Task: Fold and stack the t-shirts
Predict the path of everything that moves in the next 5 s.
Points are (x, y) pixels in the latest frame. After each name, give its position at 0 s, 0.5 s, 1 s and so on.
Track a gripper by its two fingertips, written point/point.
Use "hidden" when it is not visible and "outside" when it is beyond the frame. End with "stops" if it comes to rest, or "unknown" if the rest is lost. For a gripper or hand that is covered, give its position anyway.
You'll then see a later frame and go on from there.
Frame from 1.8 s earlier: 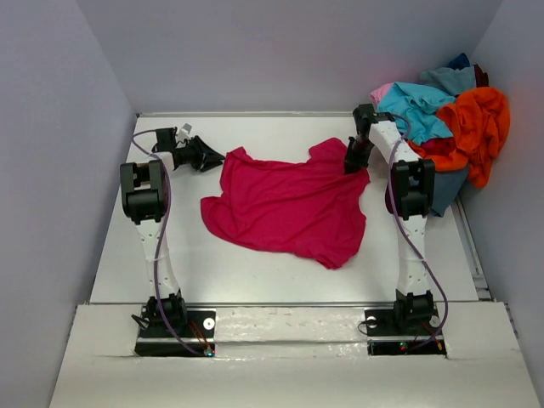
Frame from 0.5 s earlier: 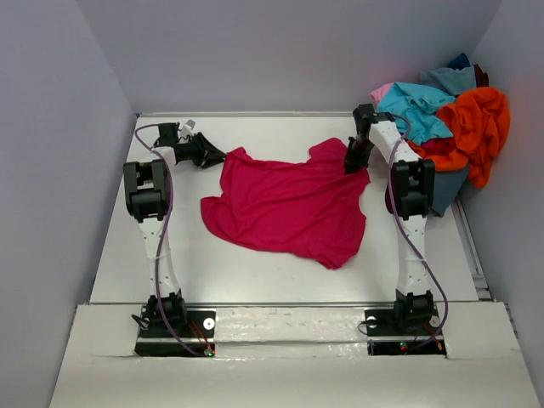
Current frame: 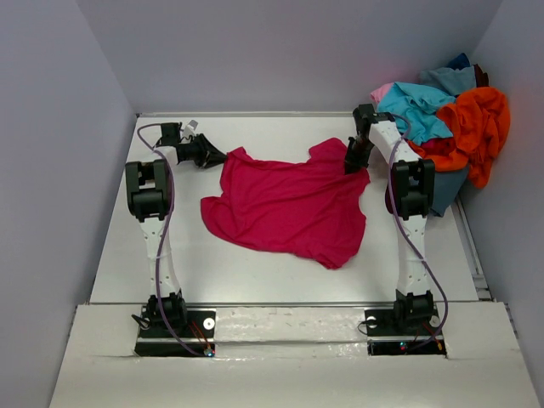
left gripper: (228, 156)/(225, 161) (227, 157)/(225, 160) (221, 157)/(219, 159) (206, 151)/(204, 153) (198, 144)/(197, 146) (198, 138)/(198, 140) (203, 134)/(201, 136) (208, 140)/(202, 146) (204, 130)/(196, 138) (218, 147)/(208, 154) (228, 175)/(217, 182)
right gripper: (345, 173)/(348, 173) (345, 173)/(348, 173) (345, 173)/(348, 173) (345, 173)/(348, 173) (344, 172)/(346, 173) (340, 170)/(343, 171) (333, 162)/(344, 168) (324, 145)/(335, 152) (324, 147)/(330, 151) (333, 144)/(338, 148) (341, 142)/(346, 146)

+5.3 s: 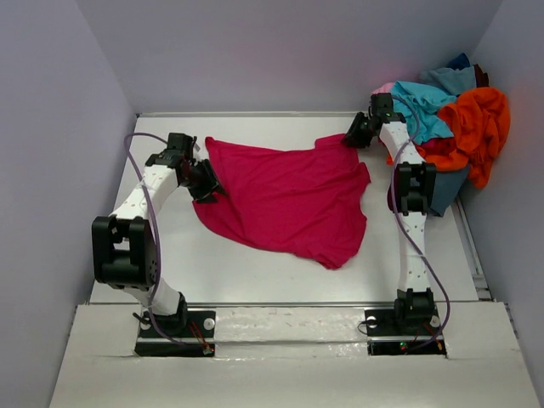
left gripper: (227, 195)/(216, 201) (223, 208)/(212, 215) (223, 207)/(211, 212) (220, 213)/(209, 219) (218, 221)/(206, 227) (219, 215)/(207, 221) (226, 188)/(214, 193) (234, 169)/(223, 174) (238, 158)/(228, 162) (233, 162)/(226, 167) (228, 162)/(220, 167)
right gripper: (342, 141)/(347, 146) (343, 143)/(348, 148) (343, 143)/(348, 148) (343, 143)/(348, 148) (343, 143)/(349, 149) (343, 143)/(352, 150) (333, 147)/(342, 152) (324, 159)/(332, 163) (321, 169)/(327, 172) (325, 171)/(328, 173) (326, 176)/(329, 177)

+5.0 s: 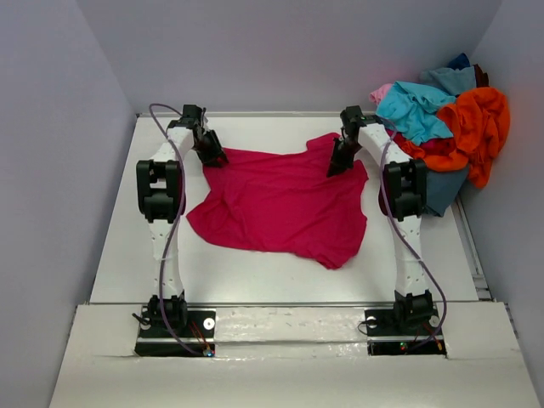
left gripper: (228, 162)/(220, 167) (212, 162)/(205, 167) (201, 161)/(192, 166) (194, 153)/(185, 160) (195, 139)/(185, 147) (198, 139)/(187, 147) (199, 142)/(188, 150) (200, 144)/(189, 151) (202, 145)/(191, 153) stops
right gripper: (326, 176)/(329, 177) (335, 173)/(337, 174) (334, 173)/(337, 174) (334, 170)/(339, 172) (331, 153)/(342, 160) (330, 136)/(344, 145) (335, 133)/(351, 142) (336, 132)/(353, 141) (334, 130)/(349, 140) (333, 130)/(348, 140) (331, 133)/(344, 141)

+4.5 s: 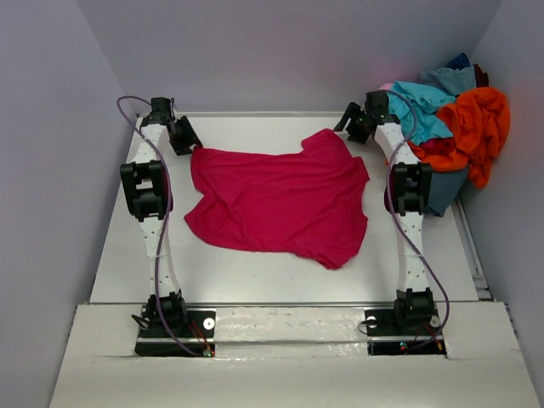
magenta t-shirt: (281, 199) (281, 199) (281, 199) (281, 199) (281, 197) (281, 196) (281, 191) (280, 189) stops
left gripper: (202, 146)/(192, 153) (201, 147)/(193, 152) (200, 147)/(194, 152) (199, 147)/(194, 150) (196, 140)/(192, 143) (193, 133)/(190, 135) (198, 125)/(197, 127) (189, 126)/(187, 128) (178, 138)/(176, 140) (162, 153)/(161, 157) (144, 152)/(144, 157)
right gripper: (333, 130)/(348, 140) (331, 133)/(344, 141) (329, 136)/(339, 143) (328, 139)/(336, 144) (334, 140)/(339, 143) (339, 141)/(342, 143) (346, 124)/(348, 126) (351, 120)/(353, 122) (361, 120)/(362, 122) (373, 119)/(375, 122) (384, 113)/(386, 116)

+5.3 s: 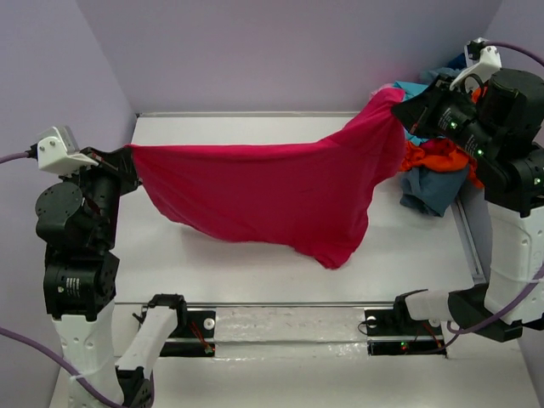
magenta t-shirt: (277, 184) (274, 187) (263, 188) (261, 188) (265, 190) (264, 190) (262, 188) (263, 190) (263, 193) stops
left gripper: (134, 150)/(133, 155) (128, 149)/(127, 153) (140, 140)/(139, 144) (155, 139)/(154, 142) (176, 140)/(175, 142) (188, 129)/(186, 131) (189, 118)/(188, 120) (192, 121)/(189, 125) (196, 126)/(185, 133) (204, 138)/(187, 147) (212, 152)/(192, 163)
right gripper: (391, 109)/(393, 111) (396, 110)/(398, 112) (368, 108)/(370, 111) (347, 105)/(349, 107) (334, 109)/(335, 111) (330, 117)/(331, 119) (335, 120)/(336, 122) (336, 127)/(338, 129) (335, 129)/(337, 131) (333, 130)/(341, 134) (330, 132)/(346, 139)

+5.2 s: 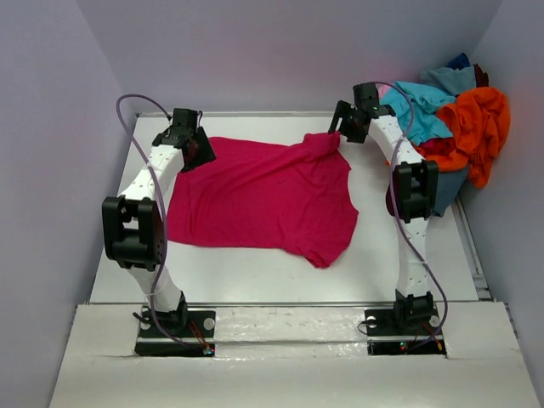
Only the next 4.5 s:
magenta t-shirt: (263, 196) (263, 196) (263, 196) (263, 196) (263, 196) (263, 196) (263, 196) (264, 198) (267, 205) (268, 217)
left gripper: (216, 158)/(194, 170) (217, 152)/(194, 164) (215, 144)/(194, 155) (215, 151)/(197, 160) (211, 154)/(194, 163) (207, 155)/(192, 164) (207, 155)/(192, 164) (208, 156)/(193, 166) (207, 166)/(191, 175) (205, 181)/(189, 191)
right gripper: (329, 133)/(348, 141) (337, 166)/(347, 168) (331, 179)/(337, 178) (333, 182)/(340, 181) (340, 188)/(346, 188) (336, 181)/(342, 181) (326, 180)/(331, 182) (331, 193)/(336, 196) (336, 201)/(342, 204) (342, 215)/(348, 217)

